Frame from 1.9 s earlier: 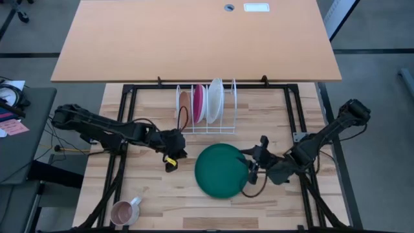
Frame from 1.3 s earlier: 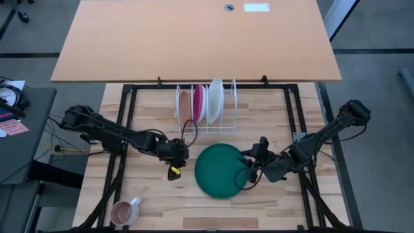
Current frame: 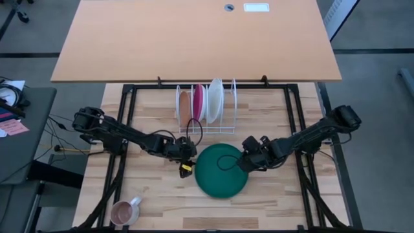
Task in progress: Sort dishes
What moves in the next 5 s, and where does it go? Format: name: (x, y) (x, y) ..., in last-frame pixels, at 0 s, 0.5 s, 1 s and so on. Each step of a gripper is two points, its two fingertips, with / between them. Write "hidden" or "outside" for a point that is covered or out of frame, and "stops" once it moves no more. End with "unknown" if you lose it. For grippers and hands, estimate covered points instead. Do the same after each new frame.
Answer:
robot's right gripper: (242, 153)/(246, 149) (242, 155)/(247, 149) (242, 157)/(247, 151) (243, 161)/(249, 156) (244, 162)/(250, 157) (245, 161)/(248, 158) stops

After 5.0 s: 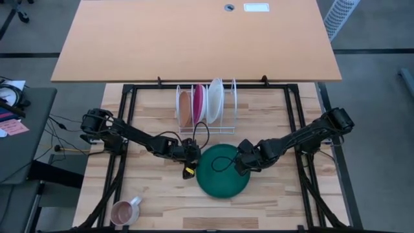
robot's left gripper: (198, 158)/(199, 165) (198, 160)/(198, 167) (198, 160)/(199, 167) (198, 161)/(198, 168) (197, 159)/(197, 167) (196, 154)/(196, 162) (195, 153)/(195, 161) (199, 149)/(200, 157) (201, 148)/(201, 156) (203, 148)/(203, 156) (204, 147)/(205, 155)
robot's right gripper: (244, 159)/(245, 158) (244, 158)/(246, 157) (246, 158)/(246, 158) (245, 154)/(245, 154) (243, 152)/(243, 151) (241, 151)/(242, 150) (240, 148)/(240, 148) (239, 146)/(239, 145) (237, 146)/(238, 146) (234, 146)/(234, 145) (233, 147)/(233, 146)

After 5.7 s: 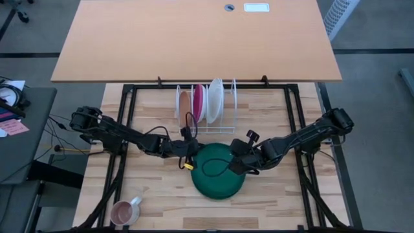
dark green plate: (218, 170) (217, 172) (216, 174) (217, 173) (218, 172) (217, 166) (214, 156) (218, 147) (226, 137) (234, 128) (235, 127)
robot's left gripper: (205, 147)/(205, 148) (206, 148)/(206, 148) (208, 150)/(208, 150) (208, 149)/(208, 149) (208, 149)/(209, 149) (202, 147)/(203, 153) (176, 135)/(176, 143) (170, 138)/(170, 147) (174, 137)/(174, 146) (173, 137)/(174, 146) (171, 134)/(173, 142)
robot's right gripper: (232, 148)/(233, 148) (232, 155)/(235, 150) (232, 157)/(237, 148) (231, 154)/(235, 147) (232, 151)/(233, 150) (231, 146)/(232, 146) (229, 134)/(229, 134) (239, 116)/(239, 115) (283, 91)/(284, 91) (265, 117)/(265, 116) (263, 114)/(264, 113)

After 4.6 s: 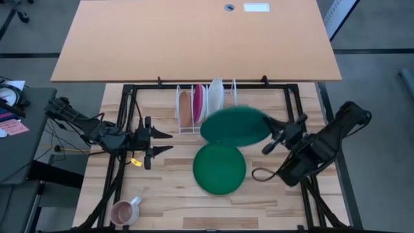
dark green plate: (236, 126) (235, 128) (232, 128) (220, 137) (210, 148) (233, 84) (240, 70) (244, 114) (244, 127) (235, 131) (233, 137)
robot's left gripper: (173, 137)/(173, 146) (171, 133)/(173, 142) (171, 133)/(173, 142) (172, 129)/(174, 137) (172, 130)/(174, 138) stops
robot's right gripper: (265, 115)/(265, 115) (262, 114)/(263, 114) (262, 117)/(262, 116) (257, 117)/(258, 117) (217, 125)/(217, 124) (272, 46)/(272, 45) (273, 59)/(274, 58) (266, 105)/(267, 104) (266, 114)/(266, 114) (262, 115)/(262, 115) (260, 116)/(261, 115)

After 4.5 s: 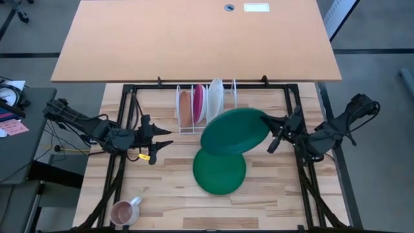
dark green plate: (235, 131) (233, 137) (234, 152) (304, 209) (299, 203) (297, 201) (292, 200) (259, 195) (235, 173) (227, 149) (226, 145)
robot's right gripper: (262, 115)/(262, 115) (260, 116)/(261, 115) (255, 128)/(256, 127) (302, 187)/(302, 187) (297, 182)/(297, 182) (296, 178)/(295, 178) (291, 175)/(291, 174) (262, 159)/(262, 158) (251, 135)/(251, 134) (253, 119)/(253, 119) (253, 119)/(253, 118)

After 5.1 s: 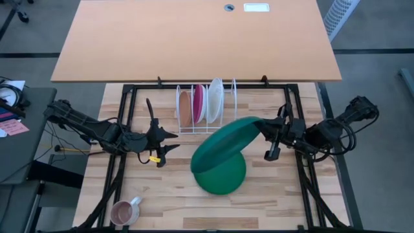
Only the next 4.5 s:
dark green plate: (226, 145) (226, 143) (225, 141) (227, 125) (229, 119) (230, 118) (230, 118) (222, 117) (215, 117) (208, 119)
robot's left gripper: (178, 136)/(180, 144) (179, 136)/(180, 144) (178, 136)/(180, 144) (178, 136)/(180, 144) (179, 136)/(180, 144) (179, 123)/(182, 131) (179, 124)/(183, 136) (186, 124)/(193, 139) (181, 119)/(189, 130) (181, 119)/(187, 126)
robot's right gripper: (253, 119)/(253, 118) (253, 118)/(253, 118) (253, 118)/(253, 118) (257, 109)/(257, 108) (259, 105)/(260, 105) (260, 105)/(260, 105) (260, 105)/(260, 105) (252, 105)/(252, 104) (243, 104)/(244, 104) (239, 106)/(239, 106)

